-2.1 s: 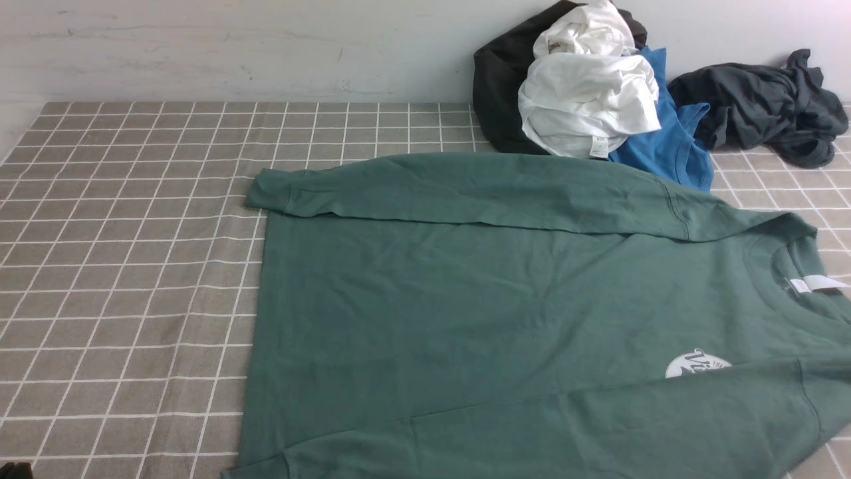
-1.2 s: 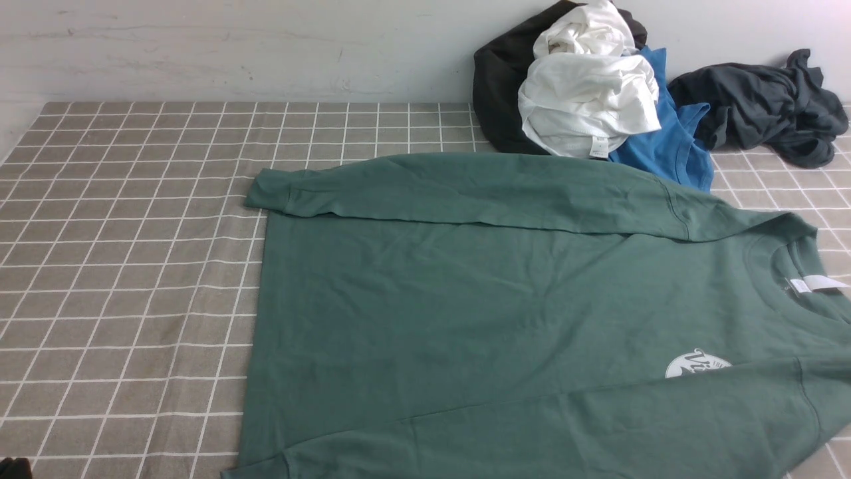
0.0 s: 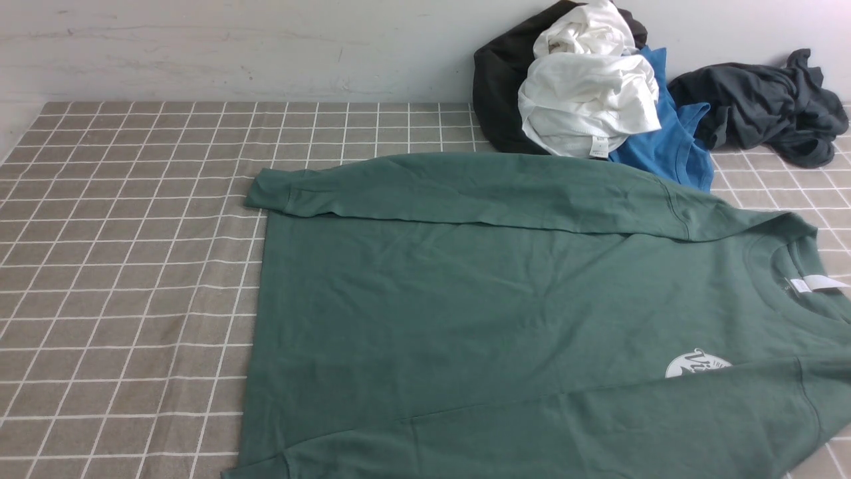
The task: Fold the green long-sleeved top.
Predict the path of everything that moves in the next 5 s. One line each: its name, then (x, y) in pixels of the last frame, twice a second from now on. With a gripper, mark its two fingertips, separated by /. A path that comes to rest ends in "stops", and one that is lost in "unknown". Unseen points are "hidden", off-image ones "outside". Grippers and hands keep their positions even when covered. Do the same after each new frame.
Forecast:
robot's left gripper: outside (80, 287)/(80, 287) outside outside (263, 377)/(263, 377) (289, 151)/(289, 151) (275, 200)/(280, 201) (246, 178)/(277, 186) (260, 152)/(291, 159) (194, 142)/(201, 143) (140, 201)/(140, 201)
robot's right gripper: outside outside (747, 391)/(747, 391) (722, 382)/(722, 382) (722, 381)/(722, 381) (724, 375)/(724, 375) (706, 383)/(707, 382) (636, 440)/(674, 421) (650, 425)/(654, 423) (683, 424)/(686, 422) (634, 440)/(661, 417)

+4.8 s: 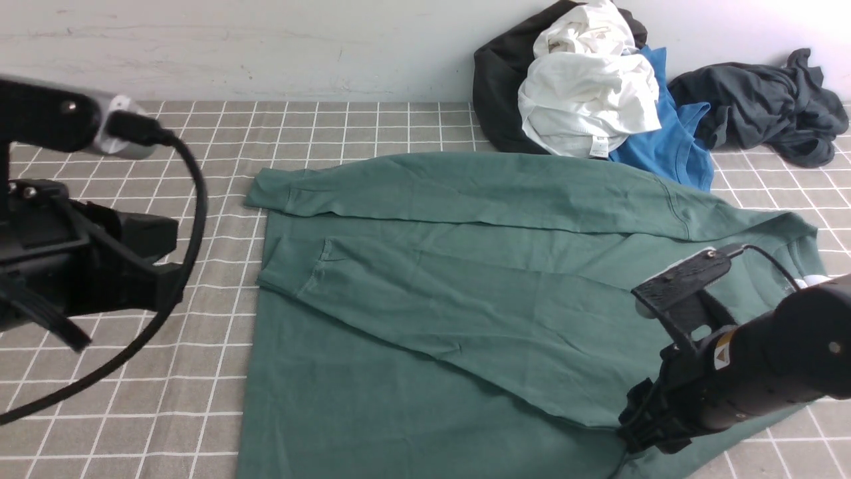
robot's left gripper: (170, 232)/(170, 232) (138, 198)/(138, 198) (139, 201)/(139, 201) (147, 213)/(147, 213) (249, 188)/(254, 188) (253, 182)/(284, 180) (251, 198)/(273, 196) (264, 187)/(267, 187) (267, 243)/(269, 243) (277, 339)/(280, 340) (291, 321)/(294, 321)
robot's right gripper: (632, 425)/(659, 406) (667, 447)/(669, 445) outside outside (647, 346)/(672, 332) (648, 331)/(660, 324) (646, 327)/(658, 320) (646, 326)/(658, 319) (646, 326)/(658, 319) (679, 316)/(695, 310) (728, 253)/(764, 254)

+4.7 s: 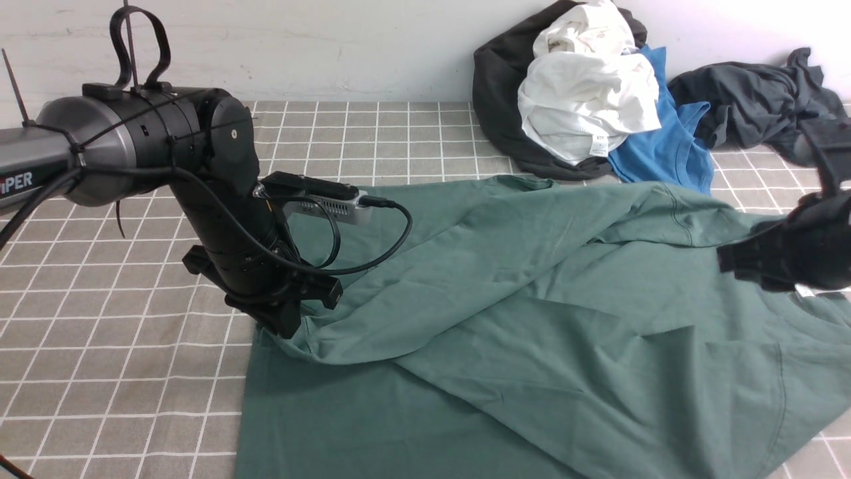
robot's left gripper: (287, 330)/(290, 331) (293, 315)/(296, 316) (297, 307)/(299, 308) (288, 258)/(291, 259) (271, 274)/(274, 275) (253, 311)/(287, 325) (255, 471)/outside outside outside (185, 466)/(185, 467) (178, 469)/(179, 470)
robot's right gripper: (741, 270)/(768, 267) (695, 223)/(729, 224) (672, 234)/(687, 232) (704, 196)/(705, 195) (743, 206)/(744, 205) (741, 228)/(757, 226) (650, 217)/(658, 216) (612, 205)/(615, 203) (624, 157)/(627, 154) (740, 230)/(742, 226) (797, 455)/(803, 407)

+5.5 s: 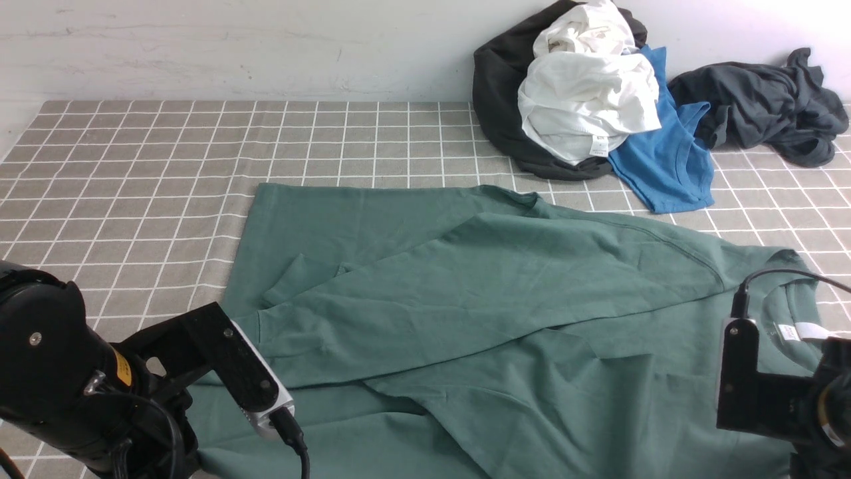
green long-sleeved top: (525, 349) (525, 349) (517, 334) (502, 294) (507, 255) stops
robot's left gripper: (183, 471)/(184, 472) (186, 466)/(187, 467) (189, 440)/(190, 441) (215, 266)/(216, 267) (225, 178)/(226, 178) (227, 187)/(247, 193) (191, 76)/(210, 81) (272, 156)/(272, 156) (303, 235)/(303, 235) (403, 250)/(403, 250) (346, 179)/(346, 179)
robot's right gripper: (813, 467)/(813, 424) outside/(798, 443) (794, 430)/(794, 427) (797, 304)/(798, 302) (707, 188)/(709, 187) (690, 218)/(701, 207) (656, 194)/(674, 176) (521, 237)/(521, 237) (560, 132)/(562, 132) (532, 262)/(533, 262) (532, 278)/(533, 277)

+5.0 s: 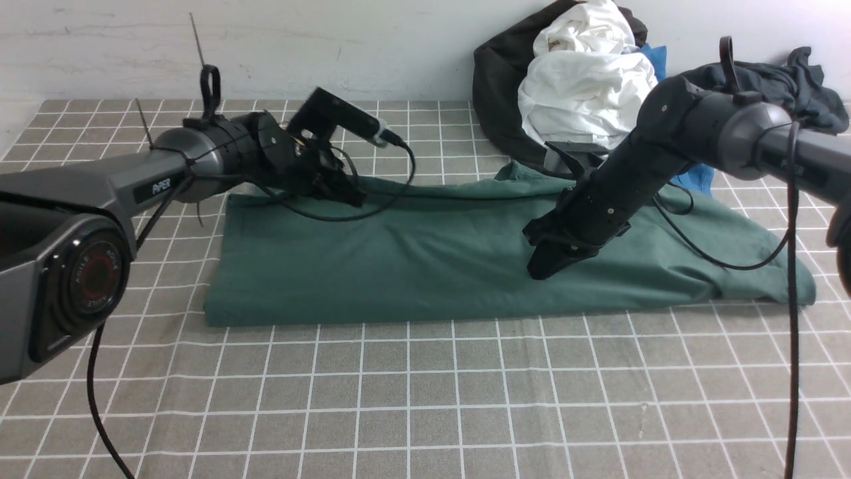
green long-sleeved top: (503, 250) (503, 249) (503, 248) (503, 247) (505, 247) (511, 247) (517, 247) (544, 246) (483, 254) (470, 257) (467, 257)
robot's left gripper: (346, 179)/(346, 179) (304, 200)/(304, 200) (275, 177)/(275, 177) (219, 133)/(219, 134) (62, 20)/(62, 20) (64, 472)/(65, 472) (74, 384)/(75, 384) (94, 383)/(94, 383) (96, 389)/(96, 389) (97, 396)/(97, 396) (108, 395)/(108, 395)
robot's right gripper: (532, 278)/(533, 277) (505, 217)/(507, 216) (514, 149)/(515, 148) (585, 126)/(587, 125) (786, 231)/(790, 231) (765, 248)/(817, 251) (776, 270)/(785, 271) outside (417, 157)/(422, 157) (345, 214)/(353, 214) (345, 217)/(366, 213)

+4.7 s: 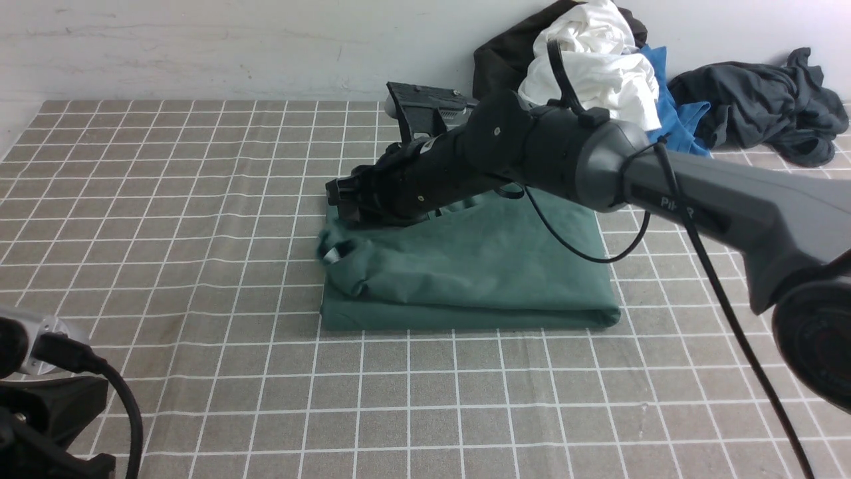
robot's right gripper: (338, 208)/(358, 207) (346, 242)/(355, 240) (506, 161)/(506, 161) (665, 119)/(665, 119) outside outside (779, 467)/(779, 467) outside outside outside outside

